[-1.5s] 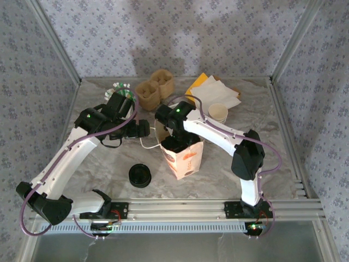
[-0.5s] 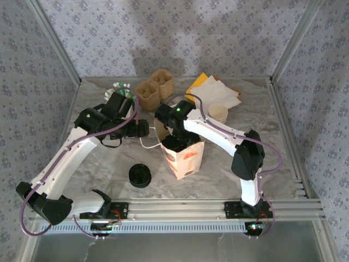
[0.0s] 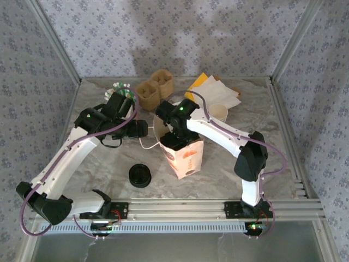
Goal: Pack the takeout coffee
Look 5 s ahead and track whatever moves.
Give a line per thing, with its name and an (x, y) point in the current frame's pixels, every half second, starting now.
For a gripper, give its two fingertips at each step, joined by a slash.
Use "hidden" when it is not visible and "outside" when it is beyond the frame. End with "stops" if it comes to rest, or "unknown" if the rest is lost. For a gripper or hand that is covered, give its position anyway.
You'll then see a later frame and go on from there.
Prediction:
robot's left gripper: (126, 133)/(143, 131) (128, 133)/(142, 131) (132, 130)/(140, 129) (136, 129)/(140, 128) (137, 126)/(141, 125) (137, 124)/(141, 124) (137, 123)/(141, 123) (139, 122)/(143, 122) (139, 121)/(143, 121) (138, 124)/(142, 123) (137, 124)/(141, 124)
robot's right gripper: (170, 150)/(189, 141) (168, 146)/(187, 138) (168, 147)/(186, 139) (166, 151)/(183, 140) (166, 152)/(183, 140) (166, 154)/(180, 139) (164, 152)/(177, 137) (162, 154)/(173, 137) (163, 156)/(173, 138) (163, 150)/(176, 133) (165, 146)/(181, 133)

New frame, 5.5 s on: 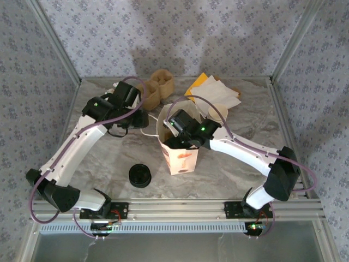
robot's left gripper: (135, 122)/(144, 122) (127, 120)/(146, 118) (130, 124)/(148, 122) (143, 133)/(157, 129) (148, 133)/(155, 131) (153, 133)/(156, 133) (153, 131)/(156, 130) stops
robot's right gripper: (167, 147)/(183, 134) (168, 147)/(184, 134) (168, 147)/(184, 134) (168, 146)/(184, 133) (167, 146)/(184, 133) (166, 143)/(184, 134) (165, 140)/(185, 134) (164, 139)/(182, 133) (163, 143)/(179, 133) (162, 143)/(177, 130) (163, 139)/(179, 127)

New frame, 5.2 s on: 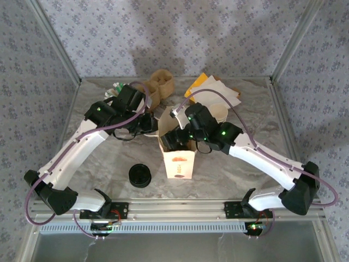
robot's left gripper: (155, 128)/(156, 128) (154, 125)/(157, 124) (146, 106)/(160, 103) (119, 88)/(141, 83) (106, 82)/(127, 74) (107, 91)/(125, 85) (112, 88)/(122, 85) (118, 85)/(123, 83) (117, 84)/(122, 83) (118, 85)/(122, 84) (120, 85)/(121, 84)
robot's right gripper: (163, 136)/(179, 123) (165, 128)/(182, 115) (184, 109)/(203, 98) (213, 98)/(232, 95) (237, 79)/(249, 90) (224, 73)/(237, 83) (215, 76)/(228, 83) (214, 78)/(226, 85) stops

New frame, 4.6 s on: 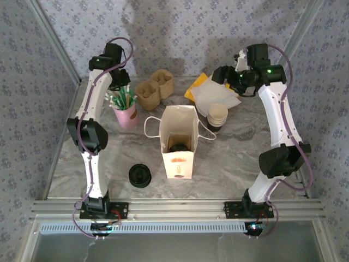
green straw: (124, 99) (124, 99) (122, 94) (133, 88) (162, 103) (183, 126) (182, 127) (182, 128) (181, 128) (176, 111) (176, 106)
robot's left gripper: (119, 85)/(122, 84) (120, 84)/(120, 84) (116, 74)/(116, 74) (125, 65)/(125, 65) (150, 93)/(150, 93) (175, 109)/(175, 109) (174, 107)/(174, 107) (170, 105)/(170, 105) (160, 98)/(169, 107) (109, 89)/(132, 102) (125, 93)/(148, 104)
robot's right gripper: (214, 79)/(226, 86) (214, 79)/(226, 86) (212, 78)/(224, 84) (204, 88)/(217, 80) (196, 102)/(202, 88) (186, 119)/(190, 105) (182, 121)/(185, 110) (174, 121)/(175, 118) (172, 121)/(172, 121) (171, 102)/(171, 102) (172, 97)/(172, 97)

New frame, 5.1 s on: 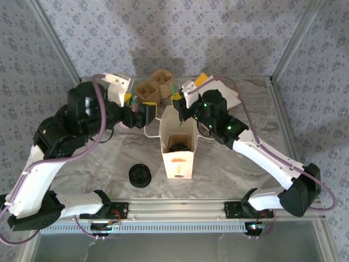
green straw: (177, 105) (175, 126) (174, 128) stops
robot's left gripper: (130, 94)/(153, 104) (134, 92)/(156, 100) (133, 91)/(155, 99) (146, 80)/(169, 86) (159, 79)/(180, 84) (155, 83)/(176, 86) (158, 84)/(178, 87) (159, 84)/(179, 86) (161, 82)/(181, 84) stops
robot's right gripper: (173, 97)/(173, 97) (173, 96)/(178, 93) (177, 87)/(185, 81) (241, 78)/(250, 84) (236, 90)/(245, 99) (234, 95)/(244, 105) (232, 97)/(240, 105) (233, 98)/(237, 102) (233, 97)/(236, 100) (235, 93)/(237, 95) (234, 93)/(237, 96)

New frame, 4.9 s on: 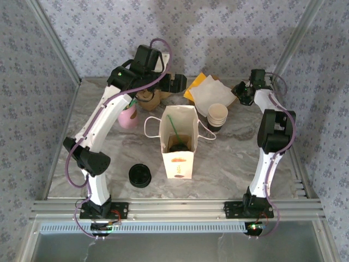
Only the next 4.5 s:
white napkin: (213, 97) (213, 97) (217, 90) (221, 83) (224, 76) (225, 66) (226, 56) (223, 59) (218, 63) (218, 68)
robot's left gripper: (163, 82)/(183, 83) (163, 80)/(183, 81) (164, 78)/(183, 80) (163, 76)/(183, 79) (166, 75)/(186, 81) (173, 72)/(194, 83) (182, 71)/(202, 86) (194, 72)/(212, 89) (202, 60)/(222, 78) (211, 59)/(227, 75)
robot's right gripper: (234, 92)/(237, 95) (233, 97)/(234, 97) (233, 87)/(234, 87) (234, 66)/(234, 66) (235, 53)/(235, 54) (238, 38)/(238, 38) (242, 28)/(242, 28) (241, 29)/(241, 29) (232, 35)/(232, 35) (232, 39)/(232, 39)

